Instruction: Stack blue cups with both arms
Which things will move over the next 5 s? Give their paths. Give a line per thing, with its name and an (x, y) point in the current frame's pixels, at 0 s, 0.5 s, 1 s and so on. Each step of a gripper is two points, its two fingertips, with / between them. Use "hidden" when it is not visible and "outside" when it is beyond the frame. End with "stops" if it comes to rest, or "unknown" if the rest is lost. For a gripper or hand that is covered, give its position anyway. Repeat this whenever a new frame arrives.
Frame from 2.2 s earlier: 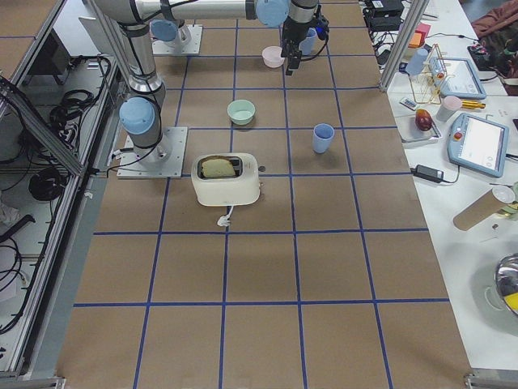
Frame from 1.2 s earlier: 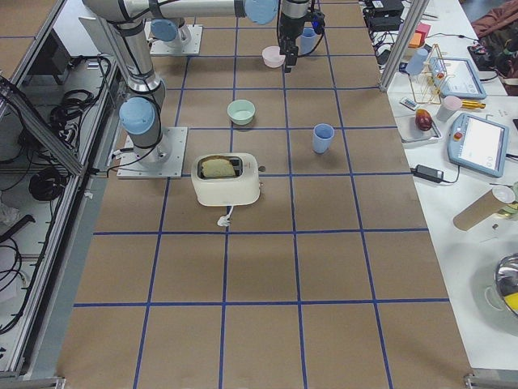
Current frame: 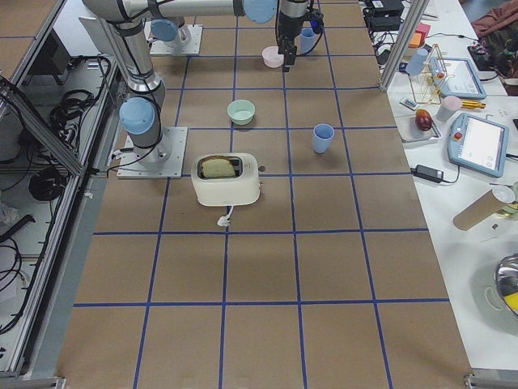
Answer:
blue cup: (323, 139) (323, 139) (323, 139) (323, 139) (323, 139) (323, 139) (323, 139) (322, 139) (319, 136) (317, 133) (310, 112)
blue cup: (307, 41) (307, 41) (307, 41) (307, 41) (307, 42) (307, 42) (306, 44) (302, 57) (293, 66) (285, 76) (282, 79)
robot's left gripper: outside outside outside (302, 1)/(305, 11) (309, 27)/(311, 37) (307, 36)/(309, 44) (308, 41)/(309, 41) (303, 57)/(303, 57) (287, 76)/(287, 77) (287, 68)/(290, 73) (289, 20)/(293, 32)
robot's right gripper: (281, 55)/(285, 71) (281, 57)/(285, 73) (282, 60)/(286, 76) (287, 66)/(291, 83) (310, 89)/(318, 106) (327, 115)/(336, 132) (329, 130)/(338, 146) (324, 137)/(332, 153) (319, 145)/(321, 149) (319, 139)/(319, 140) (312, 118)/(313, 119)

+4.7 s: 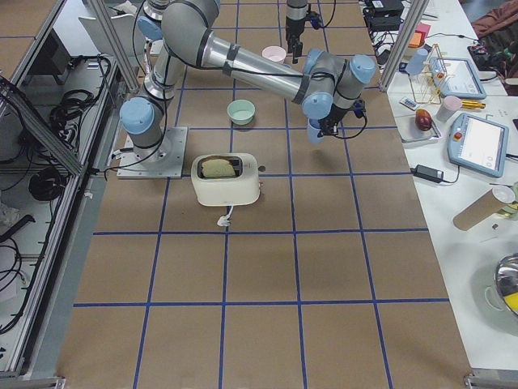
blue cup: (316, 130) (304, 98) (292, 67) (286, 53) (286, 56) (286, 59) (286, 58) (286, 58) (285, 59) (284, 63) (283, 67)
robot's left gripper: (291, 52)/(295, 60) (284, 1)/(286, 12) outside outside stops
robot's right gripper: (319, 134)/(319, 135) (306, 100)/(306, 101) (293, 64)/(293, 64) (284, 57)/(284, 57) (288, 60)/(288, 61) (286, 64)/(286, 64) (285, 63)/(285, 64) (285, 61)/(285, 62) (284, 62)/(284, 63) (284, 63)/(284, 64) (286, 57)/(287, 67)

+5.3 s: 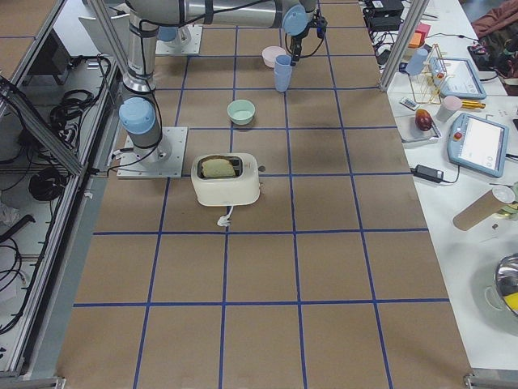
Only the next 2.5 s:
robot's right gripper: (293, 50)/(293, 65) (293, 52)/(293, 66) (283, 56)/(283, 71) (276, 55)/(277, 70) stops

